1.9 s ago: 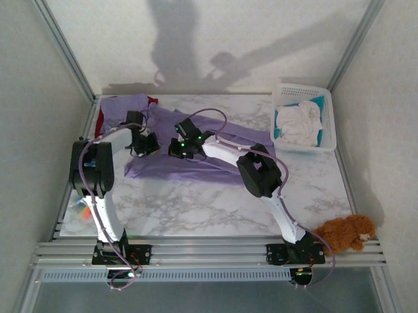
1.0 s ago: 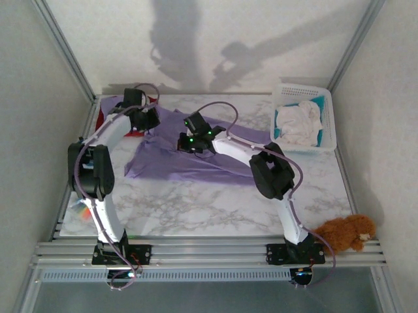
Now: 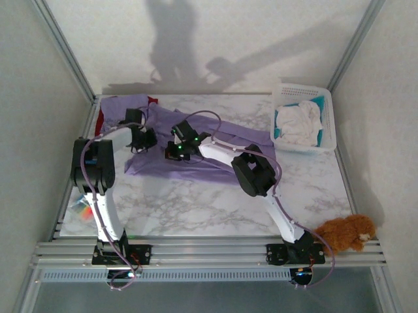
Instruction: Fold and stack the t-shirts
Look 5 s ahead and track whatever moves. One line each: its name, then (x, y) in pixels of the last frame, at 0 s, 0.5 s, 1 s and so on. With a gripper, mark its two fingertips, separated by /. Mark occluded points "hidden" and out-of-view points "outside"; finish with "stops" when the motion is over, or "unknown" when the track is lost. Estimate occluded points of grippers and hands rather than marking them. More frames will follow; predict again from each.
left gripper: (156, 143)/(152, 147) (167, 120)/(162, 124) (159, 145)/(153, 150) (153, 165)/(149, 170) (153, 169)/(150, 172) (152, 170)/(149, 173) stops
right gripper: (166, 156)/(168, 159) (168, 163)/(171, 166) (163, 156)/(166, 160) (161, 152)/(163, 155) (165, 141)/(168, 145) (177, 134)/(180, 138) (179, 141)/(182, 145) (176, 146)/(179, 150) (176, 147)/(179, 151) (176, 148)/(179, 151) (181, 143)/(184, 146)

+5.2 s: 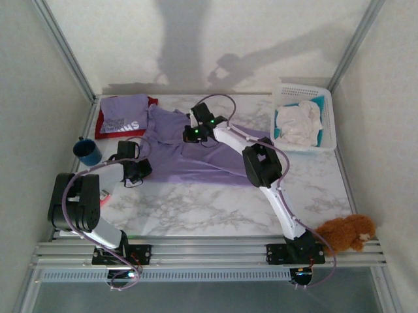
left gripper: (151, 171)/(148, 174) (151, 171)/(148, 174) (153, 170)/(149, 173) (170, 167)/(166, 171) (215, 170)/(213, 173) (233, 173)/(230, 175) (239, 168)/(236, 171) (234, 158)/(230, 161) (213, 152)/(209, 155) (171, 164)/(168, 167) (168, 170)/(165, 174)
right gripper: (184, 140)/(187, 142) (189, 136)/(192, 140) (200, 154)/(204, 158) (256, 172)/(261, 176) (269, 173)/(274, 178) (268, 175)/(272, 179) (260, 179)/(264, 183) (260, 175)/(263, 178) (257, 170)/(260, 173) (243, 171)/(247, 175) (243, 177)/(247, 181)

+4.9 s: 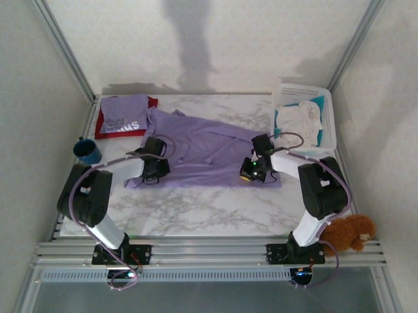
large purple t-shirt: (197, 155) (196, 161) (195, 167) (194, 173) (194, 174) (194, 174) (195, 177) stops
left gripper: (168, 171)/(165, 174) (168, 169)/(165, 173) (168, 167)/(165, 171) (168, 166)/(165, 170) (167, 166)/(163, 170) (164, 174)/(160, 178) (163, 177)/(159, 181) (165, 138)/(161, 142) (170, 115)/(164, 119) (165, 116)/(161, 119) (170, 118)/(167, 121)
right gripper: (242, 176)/(246, 179) (246, 183)/(251, 186) (250, 189)/(255, 193) (255, 196)/(259, 200) (256, 198)/(261, 202) (249, 194)/(253, 198) (252, 199)/(257, 203) (252, 188)/(258, 193) (251, 180)/(258, 185) stops

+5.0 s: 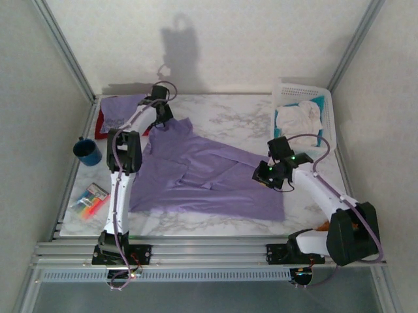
large purple t-shirt: (196, 177) (198, 179) (202, 181) stops
left gripper: (170, 118)/(167, 121) (164, 124)/(161, 126) (158, 147)/(155, 149) (155, 162)/(153, 165) stops
right gripper: (253, 179)/(261, 184) (264, 179)/(270, 184) (272, 178)/(278, 183) (273, 168)/(280, 173) (277, 162)/(281, 167) (276, 161)/(281, 166) (275, 159)/(280, 165) (274, 158)/(279, 163) stops

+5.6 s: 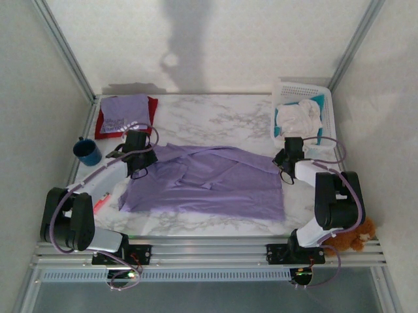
left gripper: (156, 160)/(153, 162) (153, 152)/(150, 155) (147, 141)/(145, 143) (140, 138)/(138, 140) (139, 139)/(137, 142) (140, 153)/(137, 155) (139, 164)/(136, 166) (138, 174)/(135, 177) (139, 183)/(134, 186) (160, 165)/(155, 170) (169, 161)/(163, 166)
right gripper: (273, 160)/(276, 163) (273, 158)/(276, 161) (274, 152)/(276, 155) (274, 142)/(276, 145) (274, 147)/(277, 149) (276, 161)/(279, 164) (277, 172)/(280, 174) (278, 180)/(281, 183) (282, 182)/(287, 186) (275, 173)/(280, 178) (273, 170)/(278, 174)

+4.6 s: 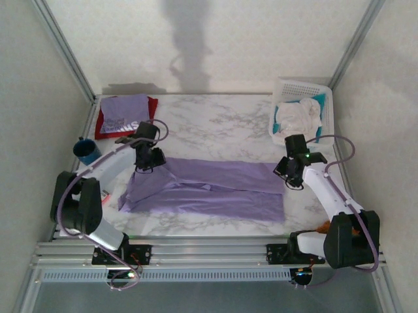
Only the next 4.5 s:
left gripper: (165, 161)/(160, 166) (170, 161)/(164, 166) (179, 177)/(173, 180) (188, 197)/(182, 199) (185, 194)/(179, 196) (174, 176)/(168, 179) (172, 190)/(166, 193) (172, 191)/(167, 193) (170, 197)/(164, 199) (171, 197)/(165, 200)
right gripper: (274, 171)/(279, 176) (273, 169)/(278, 174) (272, 169)/(278, 173) (272, 168)/(277, 173) (270, 168)/(275, 172) (267, 167)/(272, 171) (265, 166)/(270, 171) (263, 166)/(269, 171) (262, 166)/(267, 170) (260, 164)/(265, 168)

